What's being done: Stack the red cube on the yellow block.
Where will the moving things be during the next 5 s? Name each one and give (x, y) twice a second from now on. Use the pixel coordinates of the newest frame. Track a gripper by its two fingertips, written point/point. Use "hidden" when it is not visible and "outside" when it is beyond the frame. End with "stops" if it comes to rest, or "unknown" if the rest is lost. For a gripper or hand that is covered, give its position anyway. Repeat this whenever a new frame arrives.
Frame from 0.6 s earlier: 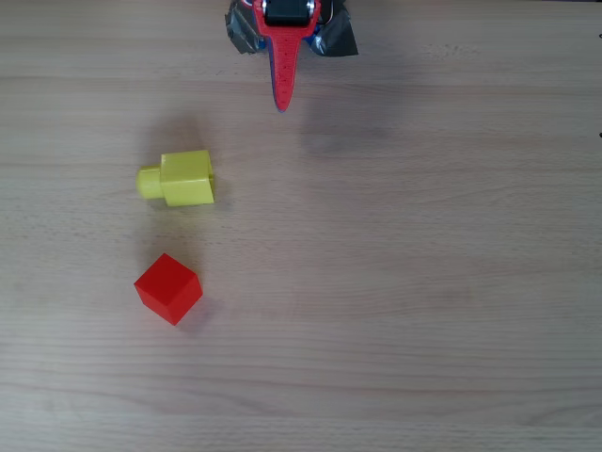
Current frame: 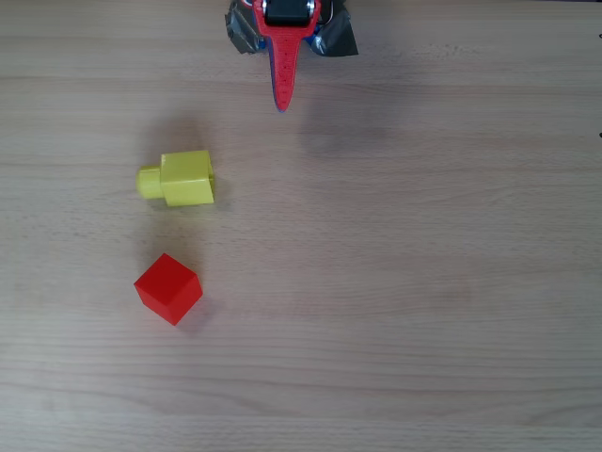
red cube: (168, 289) (168, 289) (168, 289) (168, 289) (168, 289) (167, 291) (163, 297) (163, 295) (166, 286) (170, 278) (169, 260)
gripper: (283, 111)/(283, 111) (283, 113)/(285, 117) (279, 88)/(278, 87) (239, 193)/(220, 226) (175, 249)/(134, 294) (176, 262)/(137, 311) (171, 263)/(130, 314) (173, 266)/(132, 317) (183, 275)/(152, 318) (184, 279)/(168, 301) (185, 275)/(169, 298)

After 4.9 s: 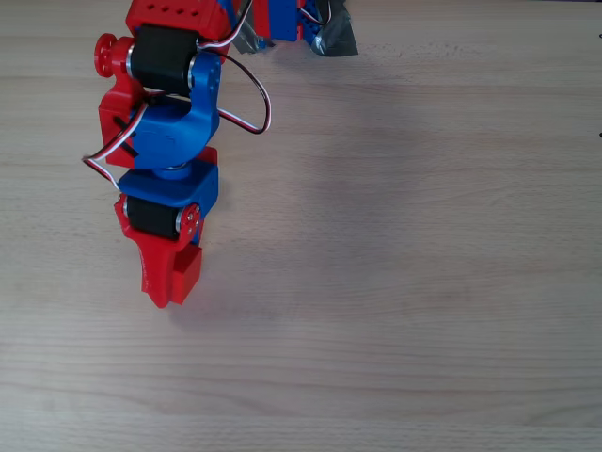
red cube: (172, 271) (158, 218) (143, 164) (150, 130) (177, 129) (180, 134) (176, 139) (176, 143) (179, 147) stops
gripper: (184, 279)/(167, 301) (170, 290)/(150, 312) (155, 192)/(130, 208) (159, 142)/(134, 163) (192, 131)/(174, 157) (201, 146)/(184, 171) (186, 148)/(169, 171) (190, 149)/(173, 172) (196, 150)/(163, 196) (200, 147)/(149, 224) (243, 132)/(213, 203)

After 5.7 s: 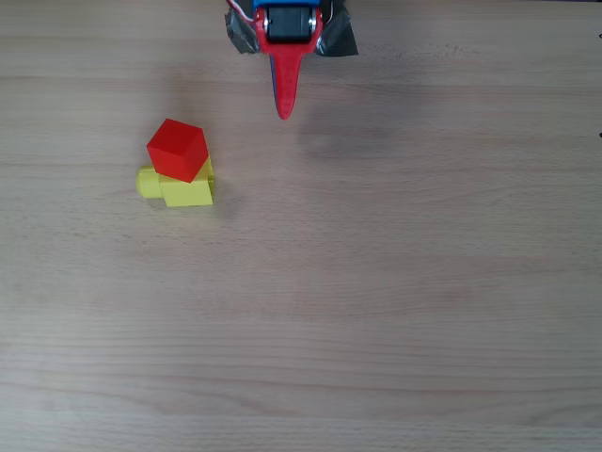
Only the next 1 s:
gripper: (284, 119)/(284, 119) (284, 102)/(284, 102) (284, 101)/(284, 101)

